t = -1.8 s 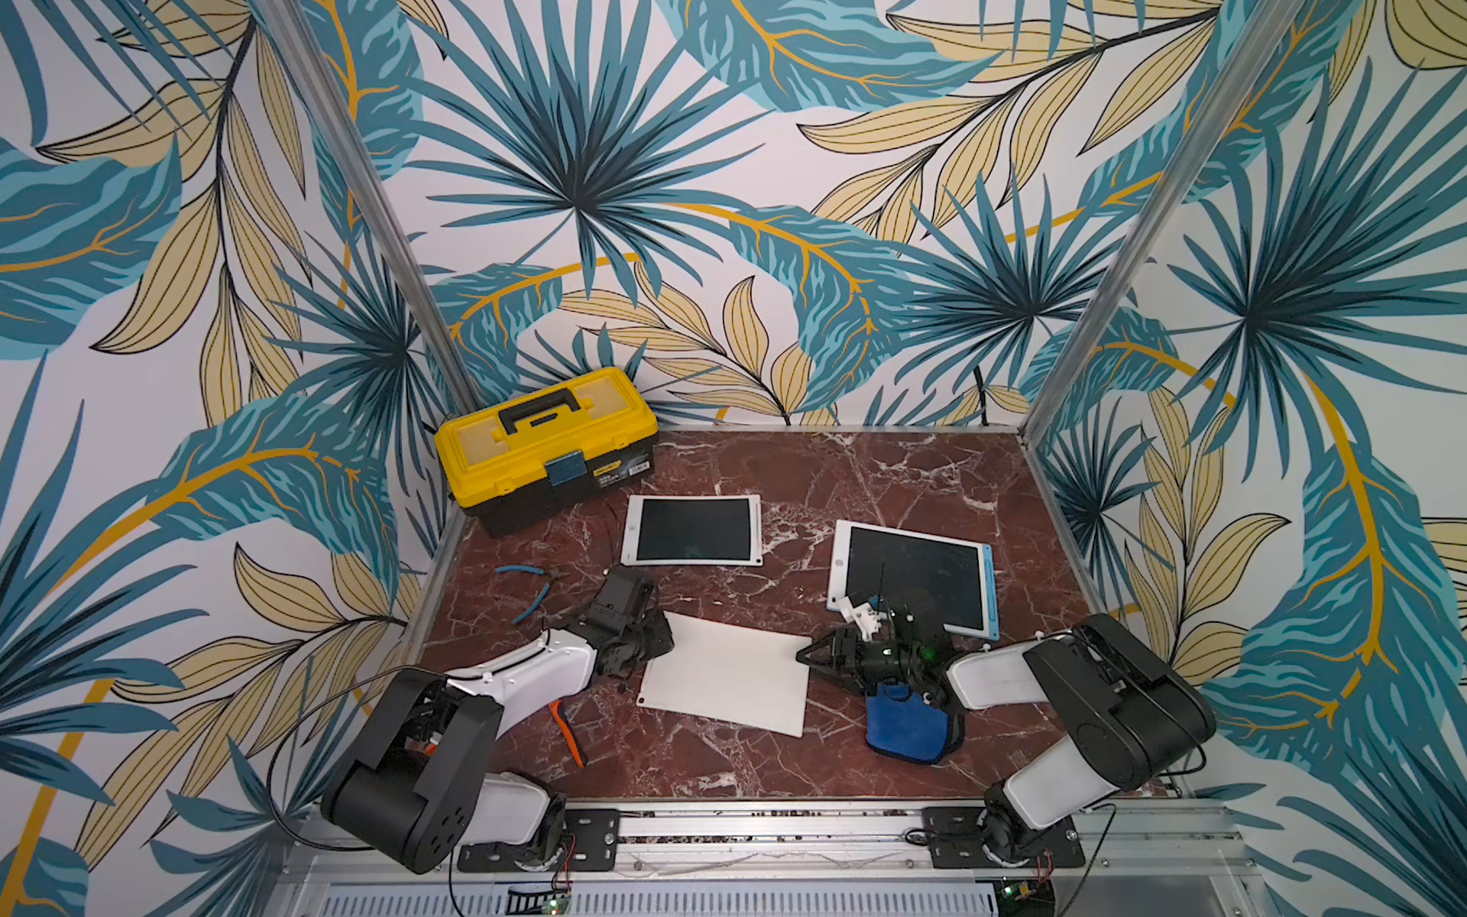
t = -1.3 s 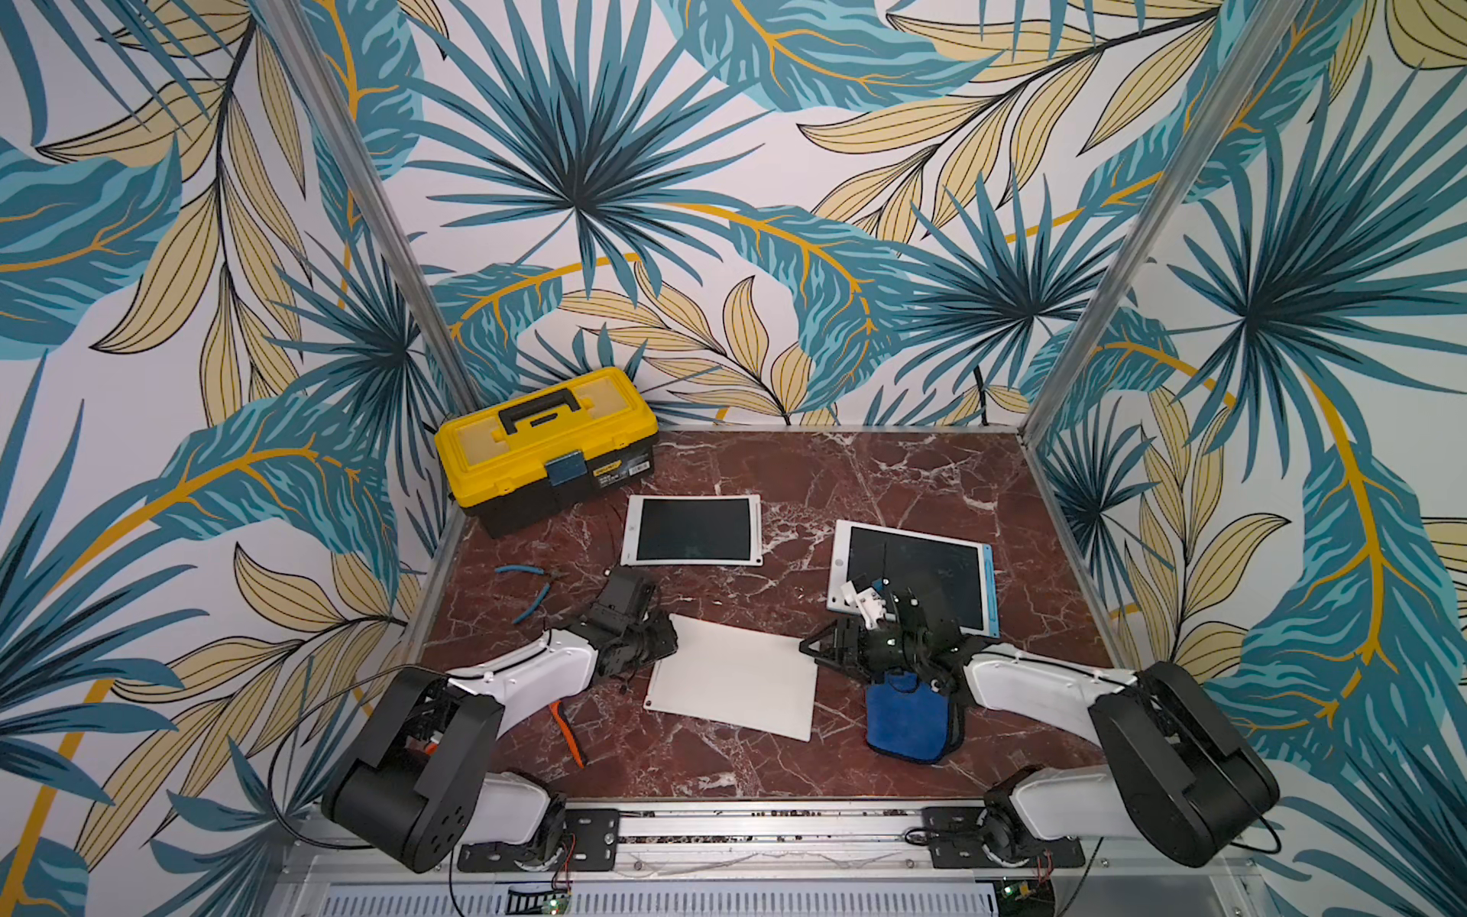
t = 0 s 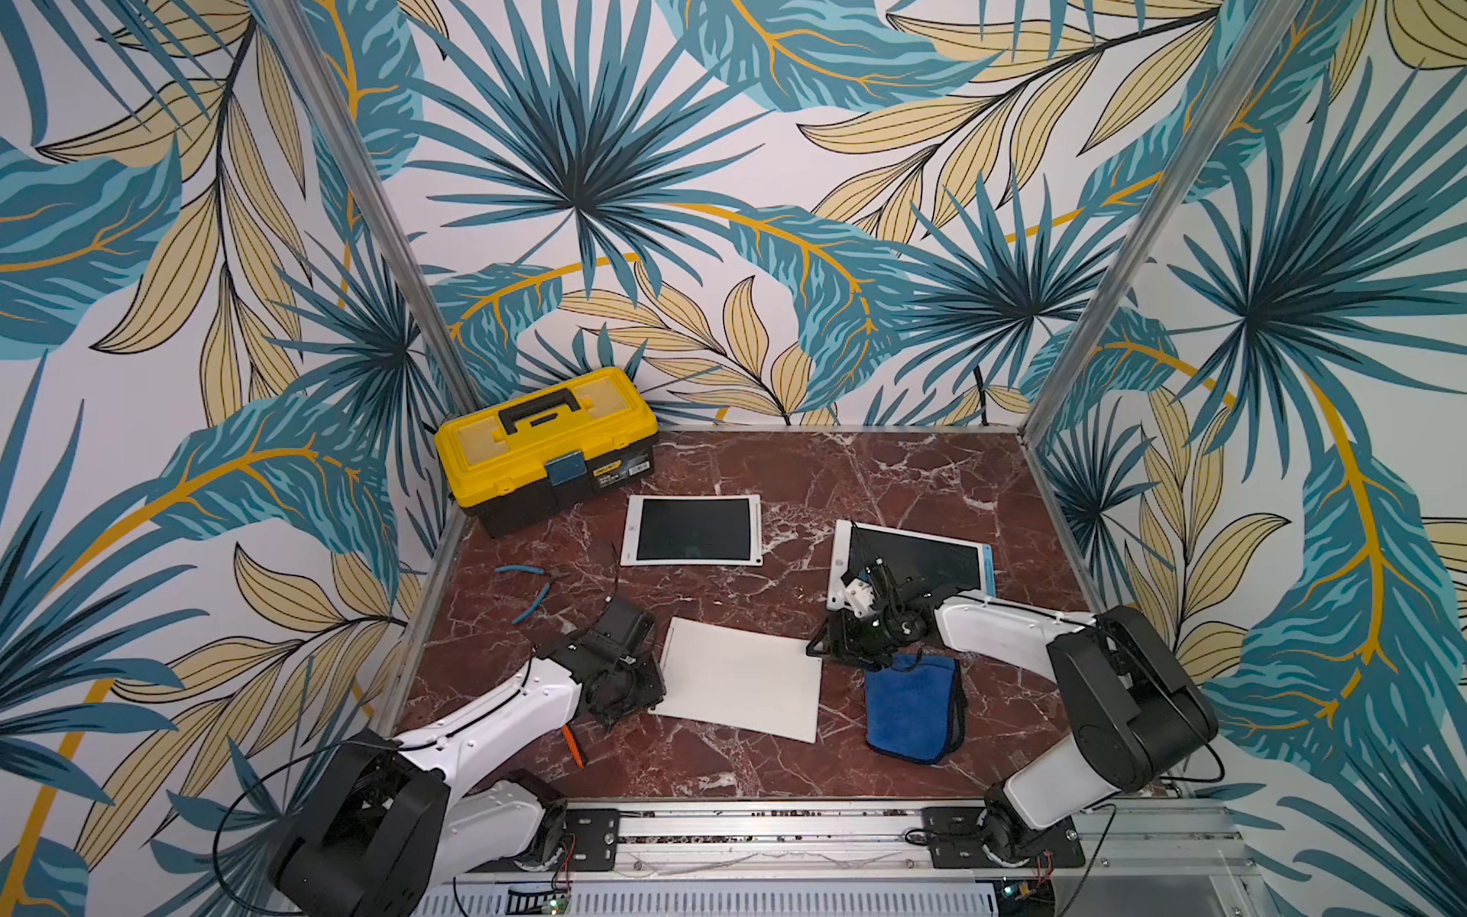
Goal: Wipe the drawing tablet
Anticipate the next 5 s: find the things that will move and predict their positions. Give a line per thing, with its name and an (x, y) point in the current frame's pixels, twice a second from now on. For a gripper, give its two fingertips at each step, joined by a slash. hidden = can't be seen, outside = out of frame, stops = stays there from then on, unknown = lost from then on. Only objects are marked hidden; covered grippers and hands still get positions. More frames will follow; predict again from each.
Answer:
white drawing tablet: (738, 676) (735, 671) (731, 665) (753, 651) (759, 649) (754, 646) (729, 630) (752, 626) stops
robot's left gripper: (643, 703)/(660, 695) (654, 708)/(672, 699) (652, 711)/(670, 703) (681, 702)/(697, 693) (680, 696)/(698, 686) (679, 675)/(696, 666) (656, 663)/(674, 655) (682, 660)/(697, 653) (657, 638)/(688, 630) (695, 560)/(724, 556) (704, 584)/(731, 580)
robot's right gripper: (809, 652)/(830, 659) (795, 636)/(809, 645) (793, 621)/(802, 633) (780, 645)/(787, 656) (828, 649)/(853, 655) (820, 657)/(842, 665) (800, 634)/(813, 647) (788, 629)/(797, 642) (806, 645)/(823, 655) (767, 660)/(788, 675) (722, 652)/(735, 673)

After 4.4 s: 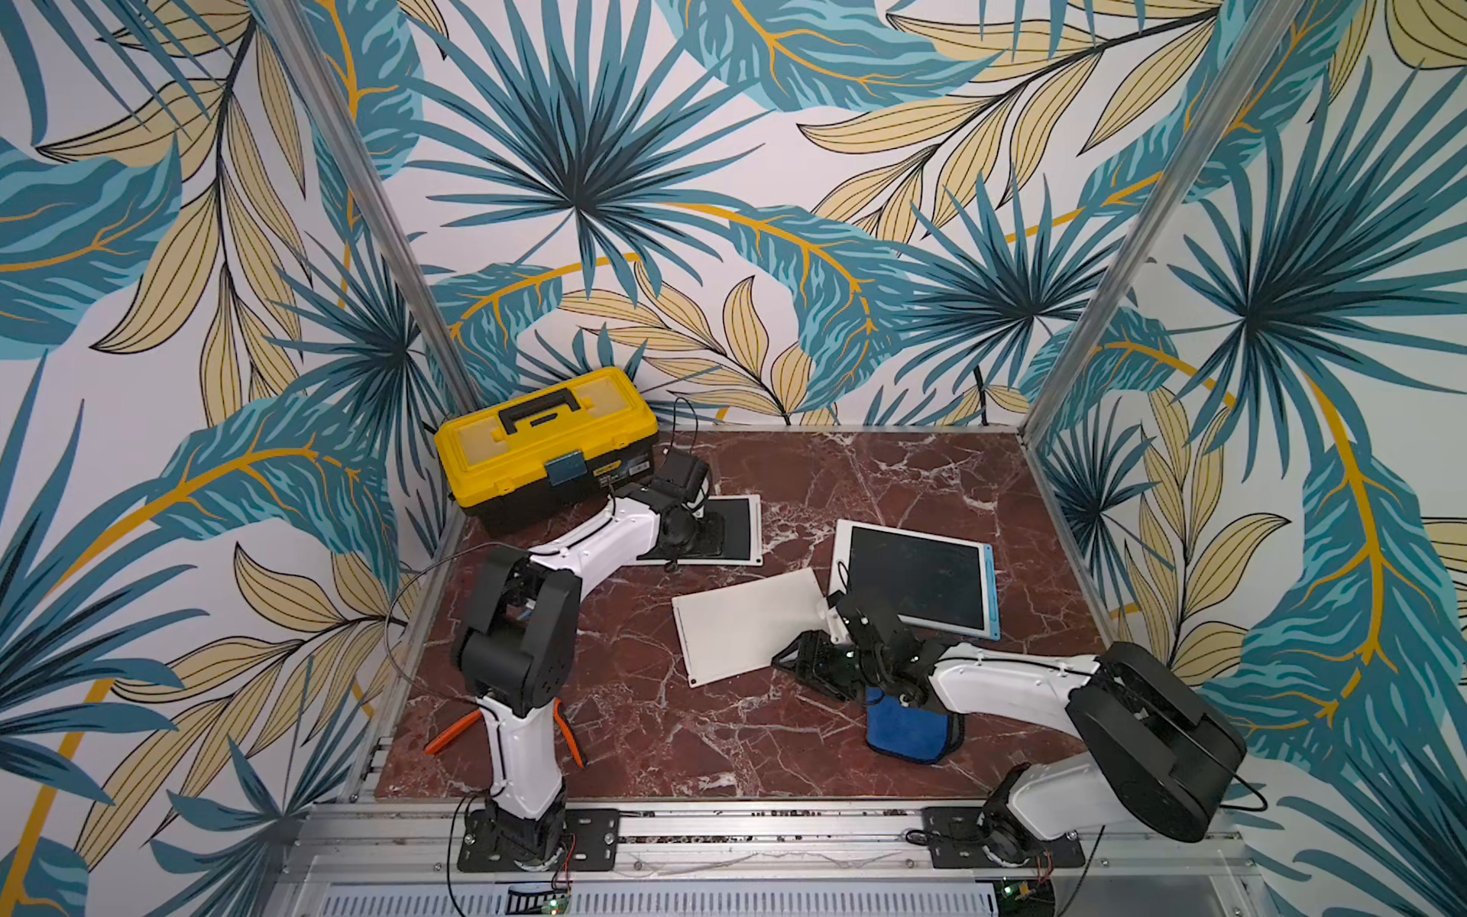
robot's left gripper: (695, 548)/(725, 545) (704, 580)/(730, 575) (713, 619)/(740, 615) (712, 611)/(739, 608) (709, 581)/(734, 577) (716, 587)/(740, 582) (727, 600)/(750, 595) (736, 599)/(759, 595) (735, 611)/(758, 607) (667, 623)/(692, 611) (643, 647)/(677, 632)
robot's right gripper: (774, 663)/(796, 676) (723, 650)/(737, 671) (753, 655)/(766, 675) (748, 649)/(764, 666) (744, 657)/(759, 674) (746, 658)/(765, 687) (748, 650)/(766, 683) (727, 647)/(736, 673) (766, 644)/(783, 666) (821, 593)/(853, 606) (806, 627)/(836, 636)

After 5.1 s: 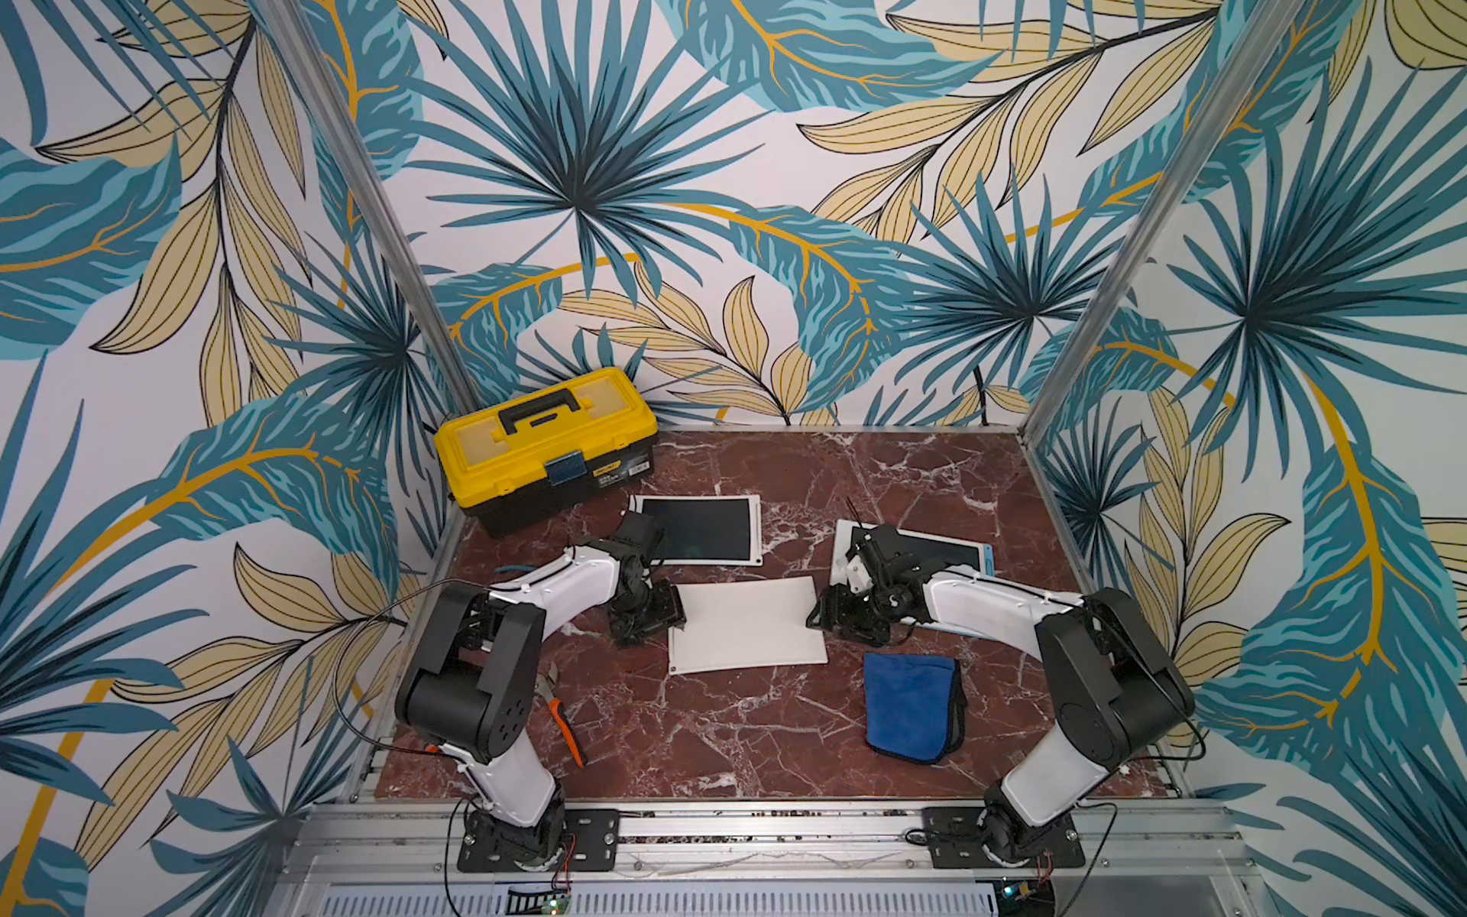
white drawing tablet: (747, 624) (742, 618) (739, 614) (741, 612) (736, 611) (738, 606) (740, 607) (736, 580) (761, 552) (792, 528) (814, 498)
robot's left gripper: (645, 642)/(681, 625) (664, 616)/(693, 597) (667, 611)/(692, 593) (673, 613)/(694, 598) (698, 625)/(716, 607) (705, 608)/(714, 598) (705, 611)/(709, 607) (714, 583)/(719, 581) (746, 544)/(753, 547) (779, 524)/(785, 531) (814, 488)/(815, 495)
robot's right gripper: (809, 624)/(839, 633) (786, 599)/(811, 609) (787, 598)/(811, 608) (790, 589)/(814, 599) (778, 587)/(799, 595) (778, 588)/(799, 596) (778, 595)/(799, 603) (837, 560)/(864, 568) (869, 557)/(901, 565) (901, 571)/(938, 580) (923, 582)/(962, 593)

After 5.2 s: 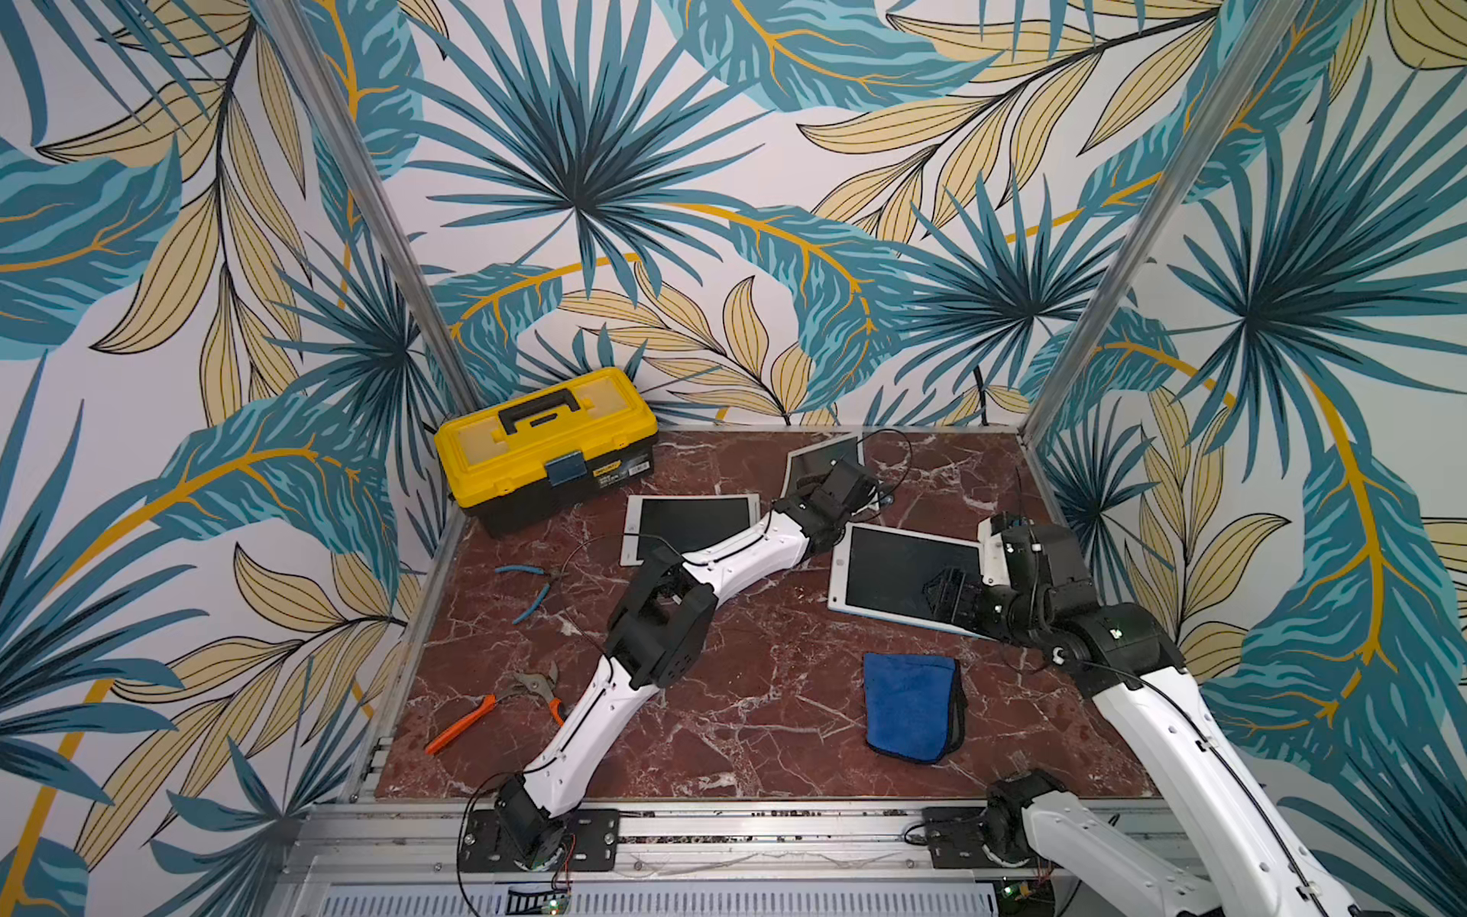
white drawing tablet: (692, 530) (692, 530) (692, 530) (692, 530) (692, 530) (692, 530) (692, 530) (692, 530) (691, 531) (697, 551) (697, 568)
robot's left gripper: (818, 485)/(819, 492) (825, 515)/(825, 536) (827, 514)/(828, 546) (845, 502)/(861, 542) (691, 495)/(731, 497) (623, 511)/(657, 498) (608, 518)/(641, 504) (609, 528)/(641, 512) (620, 530)/(650, 514) (627, 546)/(656, 530) (652, 591)/(684, 576)
robot's right gripper: (924, 588)/(963, 598) (946, 578)/(987, 590) (957, 587)/(999, 600) (954, 592)/(995, 605) (847, 577)/(880, 586) (743, 469)/(772, 474) (734, 483)/(763, 488) (733, 485)/(761, 490) (733, 500)/(759, 506) (740, 517)/(764, 524) (745, 594)/(773, 597)

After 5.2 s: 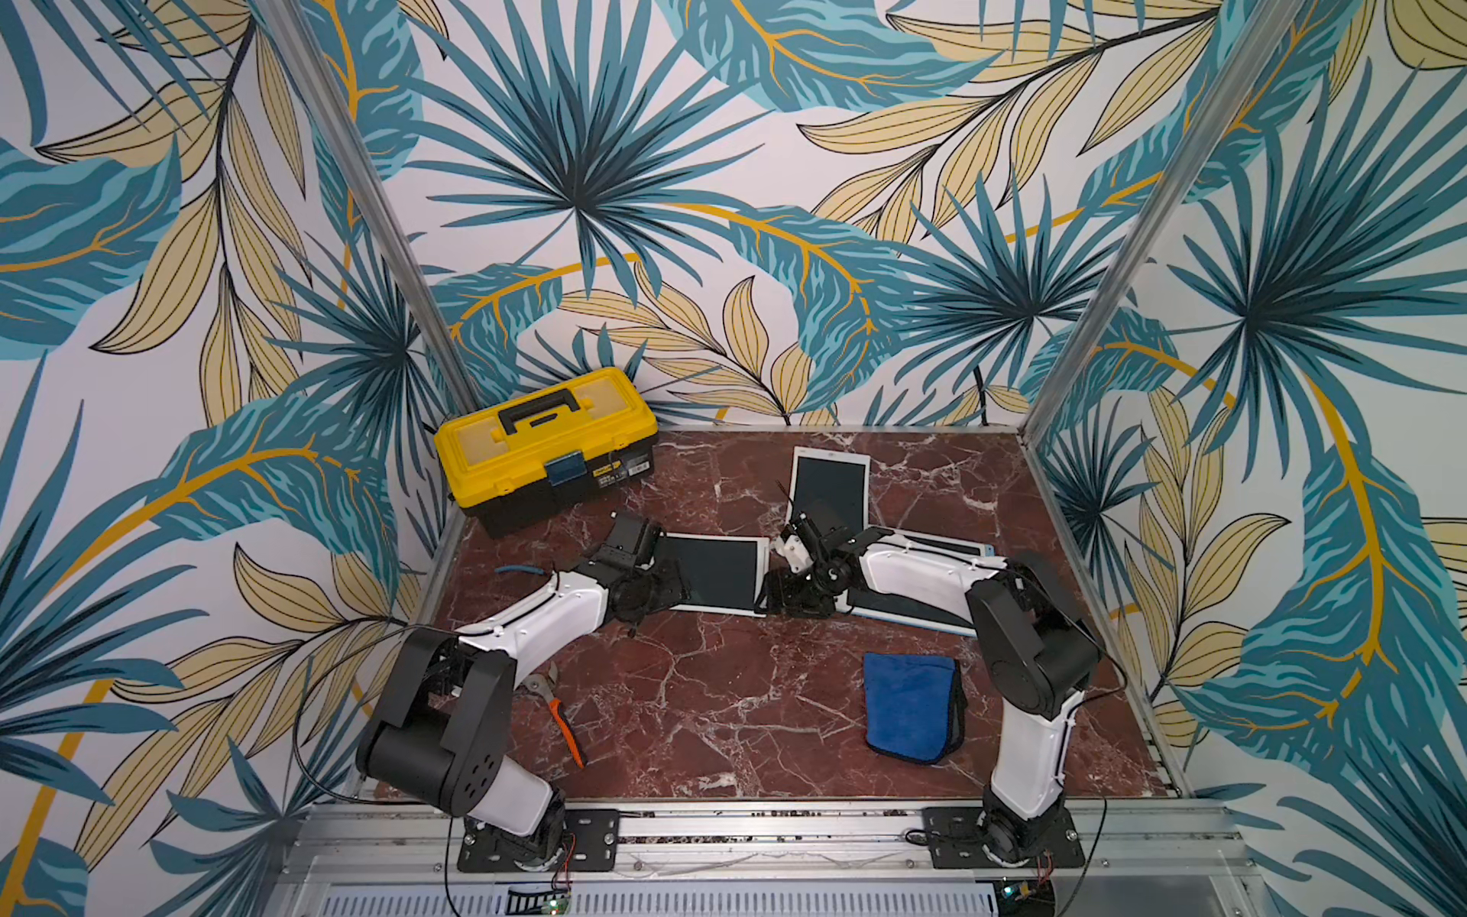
white drawing tablet: (694, 571) (698, 574) (705, 580) (731, 609) (773, 660) stops
blue cloth: (912, 706) (912, 706) (912, 706) (912, 706) (912, 706) (912, 706) (912, 706) (911, 706) (905, 704) (895, 700) (862, 659)
robot's left gripper: (654, 599)/(687, 585) (625, 568)/(656, 552) (630, 563)/(660, 549) (665, 611)/(698, 602) (696, 653)/(730, 648) (689, 658)/(725, 656) (682, 629)/(718, 627) (680, 634)/(717, 634) (681, 635)/(717, 634) (684, 641)/(719, 640) (686, 647)/(710, 646)
robot's right gripper: (756, 609)/(785, 611) (743, 577)/(773, 580) (742, 579)/(771, 581) (781, 619)/(811, 621) (817, 664)/(849, 666) (849, 631)/(888, 629) (891, 677)/(955, 683) (875, 698)/(936, 704) (868, 696)/(917, 706) (889, 695)/(895, 697) (856, 652)/(866, 654)

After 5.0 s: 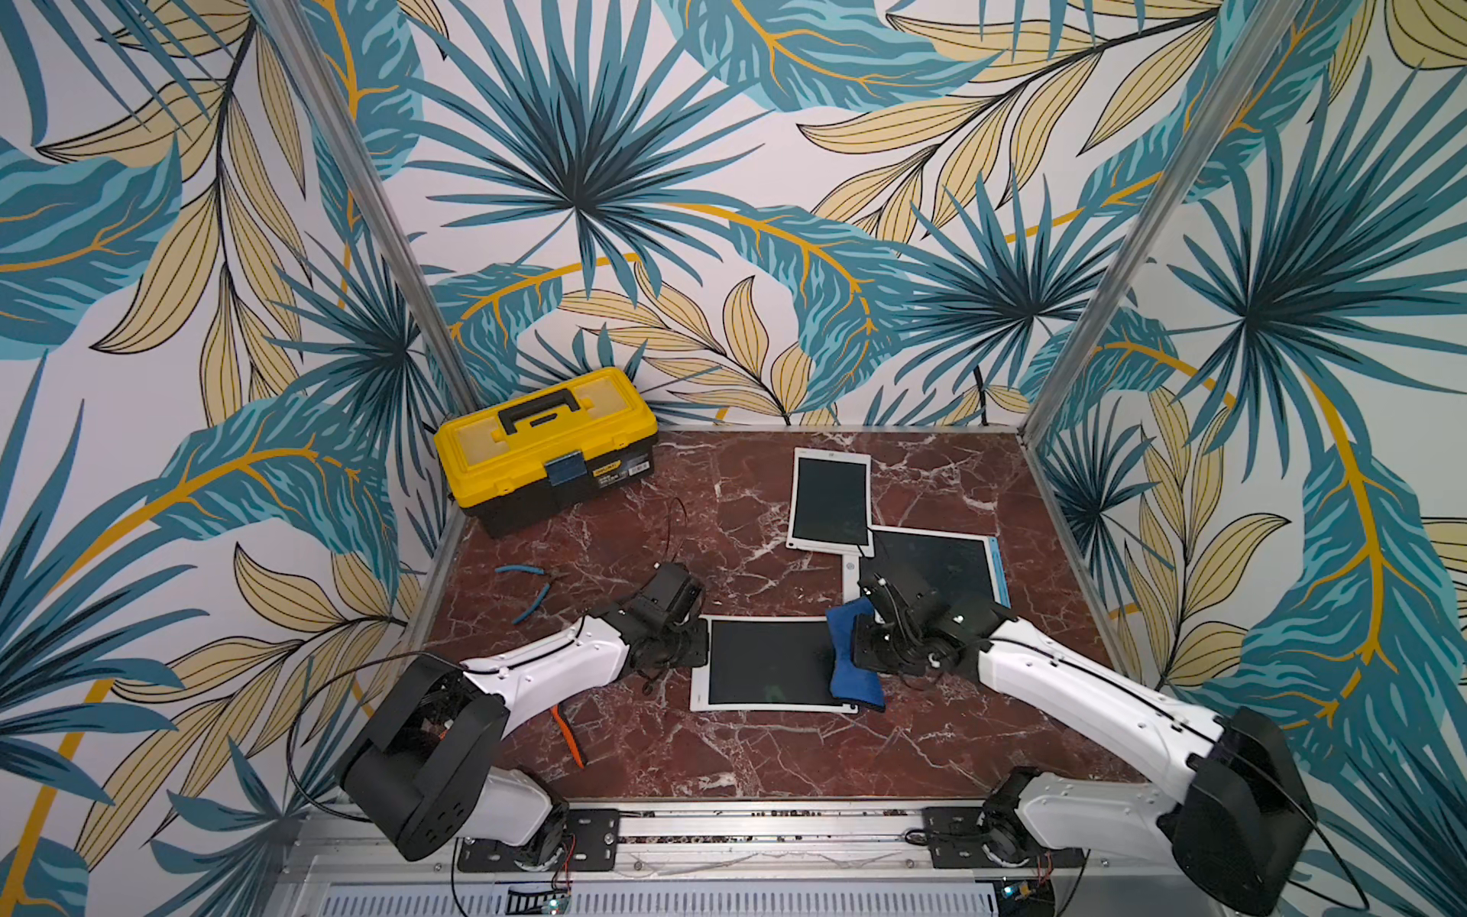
blue cloth: (860, 656) (814, 651) (786, 649) (764, 646) (769, 644) (789, 642) (825, 665) (731, 672) (770, 668) (807, 653) (754, 642)
robot's right gripper: (852, 649)/(862, 651) (810, 640)/(819, 641) (746, 636)/(755, 635) (762, 640)/(772, 640) (764, 639)/(773, 639) (783, 637)/(793, 637) (818, 667)/(829, 667) (716, 676)/(727, 675) (792, 671)/(803, 673) (811, 641)/(822, 644) (731, 645)/(742, 646)

